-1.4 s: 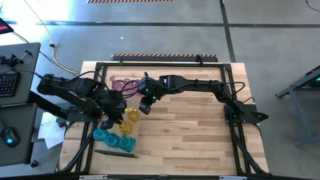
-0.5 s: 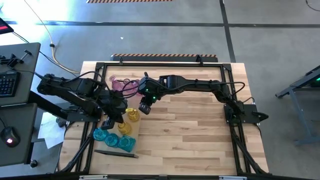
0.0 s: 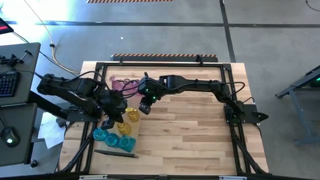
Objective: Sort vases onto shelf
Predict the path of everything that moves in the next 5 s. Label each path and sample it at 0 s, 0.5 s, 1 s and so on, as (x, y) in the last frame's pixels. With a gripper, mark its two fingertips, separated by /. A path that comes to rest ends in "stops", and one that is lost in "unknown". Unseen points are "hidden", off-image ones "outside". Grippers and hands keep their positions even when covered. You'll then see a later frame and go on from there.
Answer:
slim amber glass vase: (124, 128) (124, 126) (124, 124) (123, 122) (122, 119) stops
robot's left gripper: (122, 122)/(122, 122) (121, 119)/(121, 119) (121, 117)/(121, 117) (121, 113)/(121, 113) (120, 112)/(120, 112) (120, 110)/(120, 110) (121, 108)/(121, 109) (121, 108)/(121, 109) (121, 108)/(120, 110) (121, 104)/(120, 107) (99, 75)/(100, 78)
robot's right gripper: (141, 104)/(141, 103) (141, 104)/(141, 103) (141, 104)/(141, 103) (141, 104)/(141, 103) (141, 104)/(141, 103) (141, 104)/(141, 103) (141, 104)/(141, 103) (141, 104)/(141, 103) (141, 104)/(141, 103) (141, 104)/(141, 103) (142, 93)/(143, 92)

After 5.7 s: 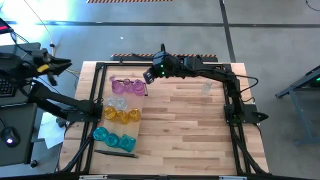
robot's left gripper: (72, 61)/(73, 64) (91, 59)/(93, 61) (105, 61)/(107, 63) (98, 58)/(100, 60) stops
robot's right gripper: (148, 71)/(149, 70) (173, 67)/(175, 66) (184, 61)/(185, 60) (194, 51)/(195, 50) (221, 44)/(223, 44) (211, 78)/(212, 77) (209, 83)/(211, 83) (208, 83)/(213, 81) (208, 84)/(213, 82) (208, 84)/(209, 84) (202, 88)/(203, 88)

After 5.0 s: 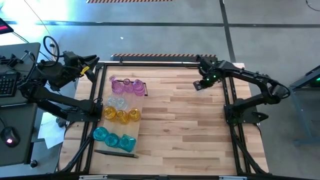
clear glass vase: (202, 89) (185, 90) (166, 94) (150, 97) (147, 98) (143, 98) (138, 98) (138, 99) (137, 100) stops
robot's left gripper: (98, 56)/(100, 58) (98, 56)/(100, 58) (102, 62)/(104, 64) (114, 77)/(115, 79) (129, 84)/(130, 86) (128, 91)/(129, 93) (129, 94)/(130, 96) (132, 96)/(132, 97) (134, 98)/(134, 98) (134, 98)/(134, 99) (131, 99)/(131, 99)
robot's right gripper: (202, 88)/(203, 88) (188, 89)/(188, 89) (166, 88)/(166, 88) (154, 94)/(154, 94) (152, 94)/(152, 94) (146, 97)/(146, 97) (143, 96)/(143, 96) (142, 96)/(142, 96) (141, 98)/(141, 98) stops

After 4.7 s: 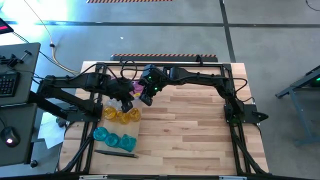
clear glass vase: (137, 101) (137, 101) (137, 102) (137, 102) (137, 103) (136, 104) (134, 105) (134, 105) stops
robot's left gripper: (134, 98)/(134, 99) (130, 98)/(131, 98) (132, 99)/(132, 99) (132, 100)/(132, 100) (132, 102)/(132, 102) (132, 101)/(132, 102) (128, 101)/(128, 101) (129, 96)/(129, 97) (130, 90)/(131, 91) stops
robot's right gripper: (139, 99)/(139, 99) (139, 99)/(139, 99) (140, 100)/(140, 99) (140, 100)/(140, 100) (140, 101)/(140, 101) (135, 100)/(135, 99) (134, 102)/(135, 101) stops

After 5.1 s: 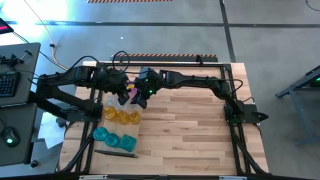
robot's left gripper: (131, 90)/(131, 90) (131, 90)/(131, 90) (131, 90)/(131, 90) (131, 87)/(131, 87) (108, 76)/(108, 76) (92, 79)/(92, 80) (97, 91)/(97, 91) (104, 84)/(104, 84) (104, 85)/(104, 85) stops
robot's right gripper: (131, 103)/(132, 102) (131, 102)/(131, 101) (130, 102)/(131, 100) (130, 95)/(131, 92) (158, 67)/(160, 63) (193, 55)/(196, 52) (216, 57)/(219, 54) (241, 62)/(243, 60) (241, 71)/(242, 69) (232, 75)/(233, 73) (228, 80)/(228, 77)

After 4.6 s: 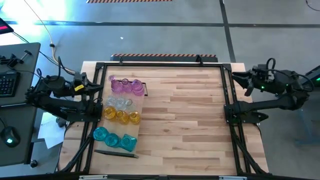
slim amber glass vase: (122, 117) (122, 117) (122, 117) (122, 117) (123, 117) (125, 118) (128, 120) stops
small amber glass vase: (134, 118) (134, 118) (134, 118) (134, 118) (137, 119) (147, 122) (157, 125) (162, 126) stops
clear glass vase: (130, 106) (130, 106) (130, 106) (130, 106) (131, 106) (133, 106) (136, 107) stops
robot's left gripper: (104, 87)/(104, 87) (104, 86)/(104, 86) (113, 92)/(113, 92) (114, 92)/(114, 92) (114, 92)/(114, 92) (119, 97)/(119, 97) (114, 94)/(114, 94) (113, 97)/(113, 98) (107, 94)/(107, 94) (109, 85)/(109, 85) (112, 86)/(112, 86)
robot's right gripper: (230, 75)/(231, 73) (228, 81)/(228, 78) (227, 88)/(226, 84) (214, 99)/(213, 95) (213, 104)/(211, 100) (212, 106)/(210, 102) (210, 107)/(208, 103) (210, 106)/(209, 102) (213, 101)/(212, 97) stops

